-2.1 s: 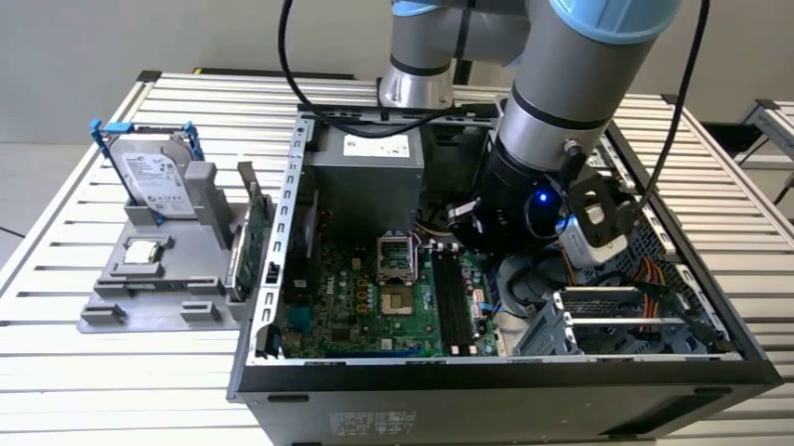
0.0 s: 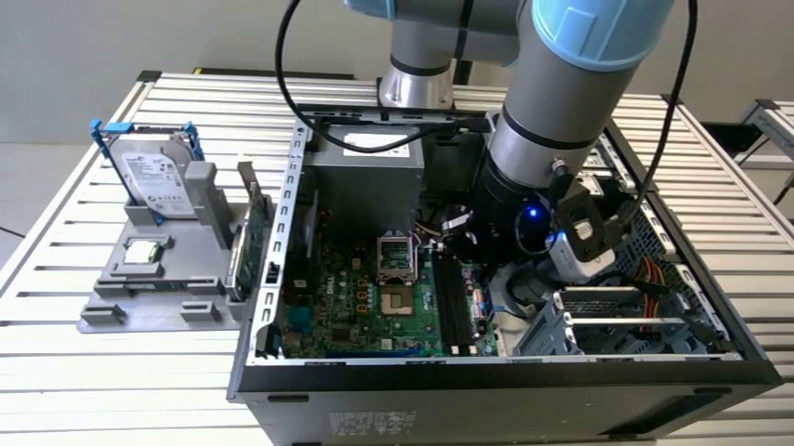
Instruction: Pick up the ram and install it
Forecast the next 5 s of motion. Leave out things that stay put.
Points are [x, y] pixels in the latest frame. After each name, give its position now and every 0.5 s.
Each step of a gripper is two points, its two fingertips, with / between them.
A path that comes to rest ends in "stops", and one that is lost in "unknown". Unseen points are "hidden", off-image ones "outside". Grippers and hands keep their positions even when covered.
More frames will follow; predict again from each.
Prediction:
RAM stick: [480, 278] [478, 280] [475, 282] [473, 284] [472, 286] [471, 288] [470, 290] stops
gripper: [482, 276]/[482, 276] [481, 278]/[481, 278] [480, 280]/[480, 280] [478, 282]/[478, 282] [476, 284]/[476, 284] [475, 287]/[475, 287] [472, 291]/[472, 291] stops

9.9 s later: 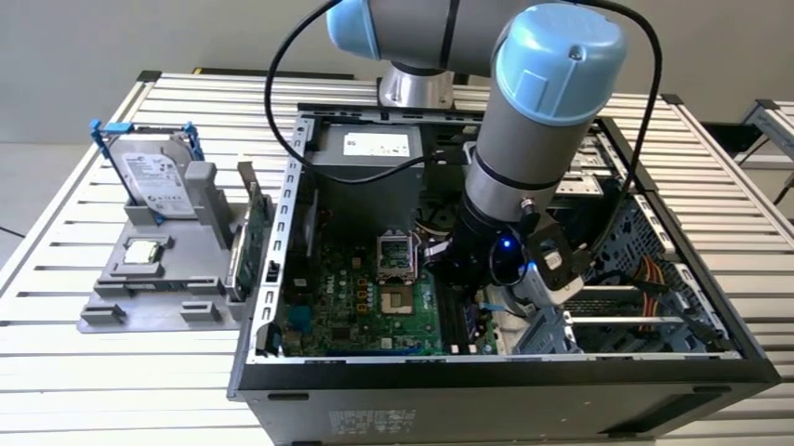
gripper: [464, 295]/[464, 295] [464, 295]/[464, 295] [500, 290]/[432, 291] [503, 283]/[434, 284] [507, 276]/[436, 277] [487, 278]/[455, 279] [470, 281]/[470, 281] stops

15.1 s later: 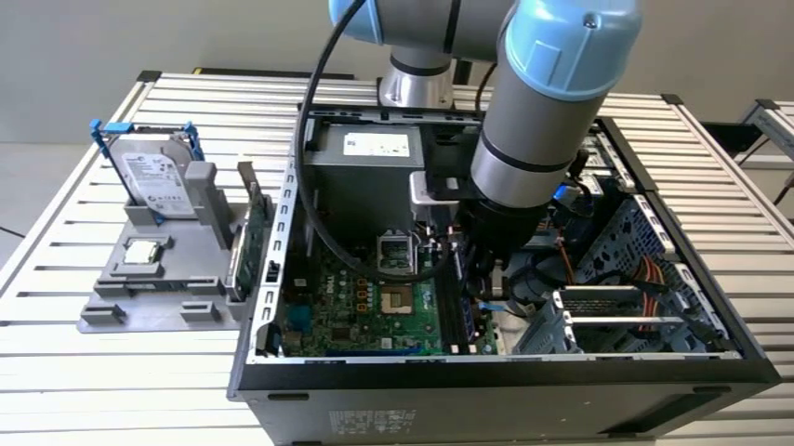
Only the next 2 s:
gripper: [467, 291]/[467, 291] [466, 294]/[466, 294] [468, 288]/[468, 288] [472, 278]/[472, 278] [477, 267]/[477, 267]

